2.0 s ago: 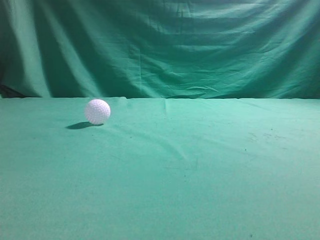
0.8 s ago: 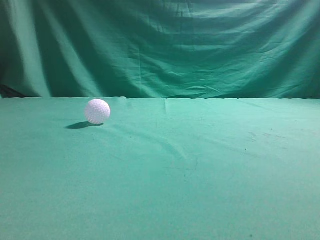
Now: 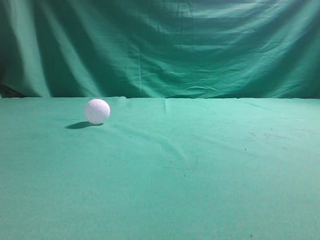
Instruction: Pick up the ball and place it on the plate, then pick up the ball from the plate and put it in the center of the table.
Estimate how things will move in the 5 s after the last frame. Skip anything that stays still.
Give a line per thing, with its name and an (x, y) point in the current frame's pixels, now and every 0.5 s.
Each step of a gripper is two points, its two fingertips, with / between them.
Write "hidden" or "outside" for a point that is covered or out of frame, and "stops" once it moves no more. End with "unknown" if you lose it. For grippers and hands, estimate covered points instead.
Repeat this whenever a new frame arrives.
white dimpled ball: (97, 112) (97, 112) (97, 112) (97, 112) (97, 112) (97, 112) (97, 111) (94, 105) (78, 60) hidden hidden
left gripper: outside outside outside outside outside (81, 83)/(112, 79) (84, 107)/(115, 107) (85, 109)/(111, 109) (69, 64)/(93, 63) outside outside

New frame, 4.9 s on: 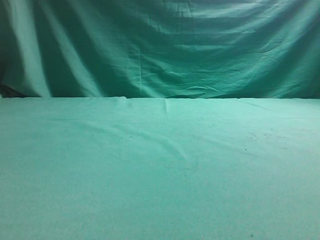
white dimpled ball: hidden hidden hidden hidden hidden hidden (195, 133) (262, 130) (302, 125) (312, 121) (318, 121)

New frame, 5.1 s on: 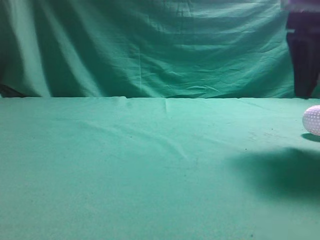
white dimpled ball: (318, 121) (318, 121) (311, 98) (245, 103) (178, 108) (124, 112) stops
right gripper: (303, 97)/(319, 95) (291, 132)/(319, 130) (293, 112)/(319, 109) (227, 117)/(254, 114) (162, 122)/(188, 119) (109, 125)/(135, 123) (91, 75)/(136, 75) outside outside outside outside

